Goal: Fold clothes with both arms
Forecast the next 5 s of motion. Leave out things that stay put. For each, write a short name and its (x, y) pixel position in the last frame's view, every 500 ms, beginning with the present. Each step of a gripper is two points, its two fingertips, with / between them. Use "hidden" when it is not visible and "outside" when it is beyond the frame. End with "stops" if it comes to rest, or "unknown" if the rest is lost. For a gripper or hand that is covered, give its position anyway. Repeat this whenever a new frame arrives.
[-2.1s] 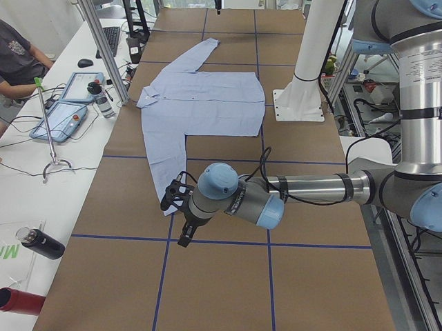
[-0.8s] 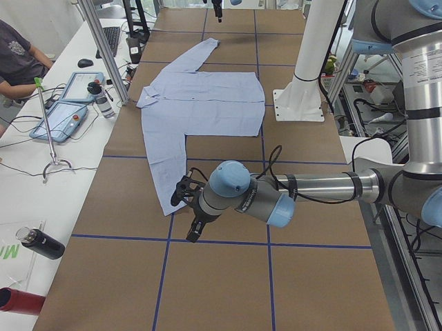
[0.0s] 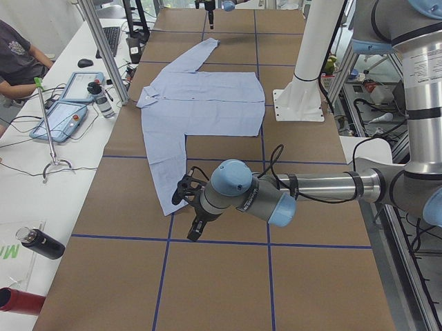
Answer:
robot's right gripper: (212, 30)/(213, 25) (212, 40)/(216, 36) (214, 42)/(219, 39) (215, 43)/(221, 39) (215, 44)/(221, 40) (216, 45)/(220, 42) (217, 43)/(218, 43) (212, 41)/(212, 41) (199, 51)/(199, 51) (190, 67)/(191, 67) (186, 84)/(186, 84)

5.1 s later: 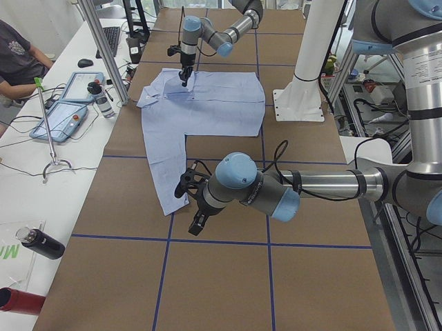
robot's left gripper: (192, 228)/(204, 205) (192, 227)/(204, 204) (193, 227)/(205, 204) (193, 218)/(205, 196) (181, 216)/(189, 194) (172, 212)/(176, 191) (181, 209)/(181, 190) (183, 212)/(183, 196) (183, 209)/(183, 196) (181, 206)/(182, 199) (174, 177)/(174, 177)
robot's right gripper: (185, 86)/(185, 86) (183, 91)/(184, 91) (184, 94)/(185, 93) (179, 99)/(186, 94) (181, 96)/(189, 92) (184, 91)/(191, 87) (184, 86)/(192, 82) stops

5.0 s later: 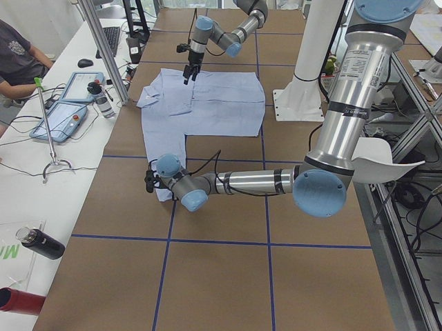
light blue striped shirt: (193, 117) (195, 112) (197, 108) (199, 106) (201, 103) stops
robot's left gripper: (175, 181)/(175, 181) (165, 132)/(165, 132) (177, 90)/(177, 90) (188, 65)/(188, 65) (195, 63)/(195, 63) (200, 64)/(197, 58) (210, 69)/(203, 53) (209, 85)/(205, 68) (207, 82)/(204, 64) stops
robot's right gripper: (185, 84)/(193, 81) (186, 70)/(193, 68) (188, 49)/(194, 46) (191, 41)/(196, 38) (191, 41)/(196, 38) (191, 41)/(196, 38) (196, 51)/(202, 48) (217, 69)/(225, 66) (241, 73)/(249, 71) (248, 72)/(256, 69) (249, 74)/(256, 71)

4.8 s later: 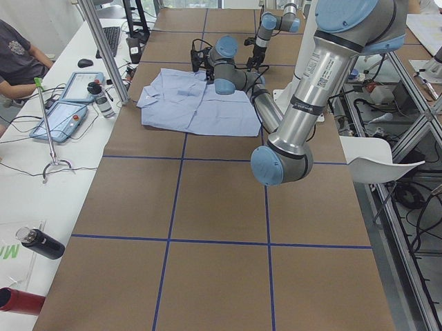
robot's left gripper: (206, 80)/(204, 61) (206, 79)/(204, 61) (206, 79)/(204, 60) (211, 92)/(208, 74) (236, 121)/(231, 105) (252, 135)/(246, 122) (254, 135)/(249, 124) (254, 138)/(249, 128) (256, 140)/(252, 130) (257, 139)/(253, 131) (255, 135)/(255, 134)

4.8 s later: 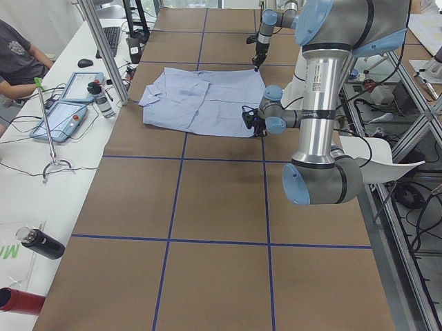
light blue striped shirt: (202, 103) (205, 102) (208, 100) (205, 101) (199, 102) (193, 102) (189, 102) (186, 101) stops
robot's left gripper: (256, 137)/(254, 133) (258, 131)/(258, 130) (269, 118)/(269, 118) (269, 109)/(269, 109) (242, 107)/(242, 107) (208, 110)/(208, 109) (185, 110)/(185, 110) (169, 118)/(169, 118) (162, 123)/(162, 123) (158, 127)/(157, 125) (155, 124)/(153, 120)
robot's right gripper: (256, 71)/(256, 71) (256, 71)/(256, 71) (257, 67)/(257, 67) (252, 64)/(252, 64) (230, 62)/(231, 62) (209, 55)/(209, 55) (191, 54)/(191, 54) (178, 59)/(178, 59) (175, 63)/(175, 63) (173, 66)/(173, 66) (169, 67)/(175, 64)

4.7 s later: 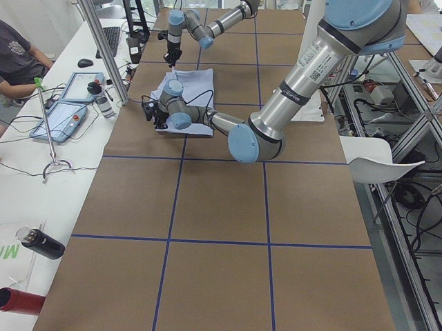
light blue striped shirt: (185, 103) (185, 103) (185, 103) (185, 103) (185, 103) (186, 103) (188, 102) (189, 102) (199, 100) (222, 93) (236, 89)
robot's left gripper: (157, 127)/(156, 125) (155, 123)/(154, 118) (158, 123)/(156, 118) (158, 123)/(156, 118) (158, 126)/(157, 121) (159, 126)/(157, 121) (158, 125)/(157, 120) (159, 127)/(157, 122) (159, 124)/(157, 119) (161, 121)/(160, 116) (167, 117)/(165, 111)
robot's right gripper: (172, 67)/(173, 66) (170, 65)/(178, 62) (190, 67)/(198, 65) (203, 67)/(212, 65) (208, 72)/(217, 70) (209, 74)/(217, 72) (211, 75)/(215, 74) (213, 74)/(213, 74) (232, 67)/(232, 67) (267, 70)/(267, 70) (285, 71)/(286, 69)

